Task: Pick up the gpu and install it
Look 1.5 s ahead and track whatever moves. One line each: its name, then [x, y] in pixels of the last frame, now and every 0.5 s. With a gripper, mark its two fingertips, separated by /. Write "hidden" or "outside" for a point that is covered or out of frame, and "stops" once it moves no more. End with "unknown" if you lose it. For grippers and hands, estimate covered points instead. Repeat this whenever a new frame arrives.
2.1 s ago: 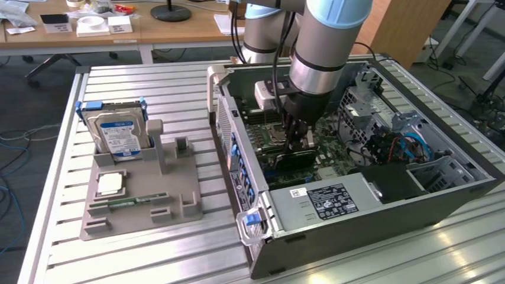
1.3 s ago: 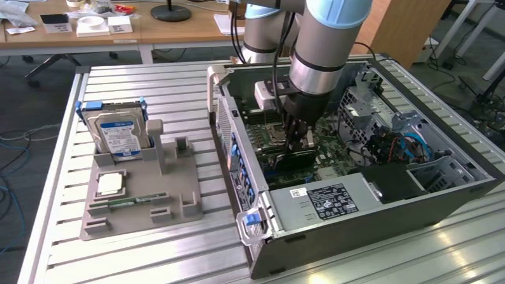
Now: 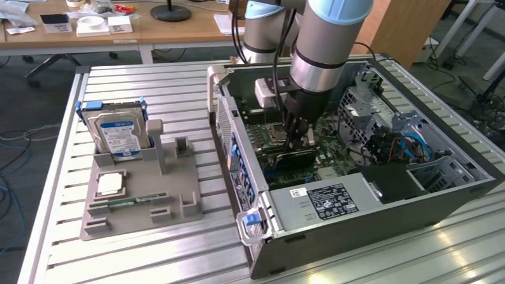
gripper: [289, 150]/[289, 151] [290, 147]/[290, 147] [291, 142]/[291, 142] [293, 137]/[293, 137]

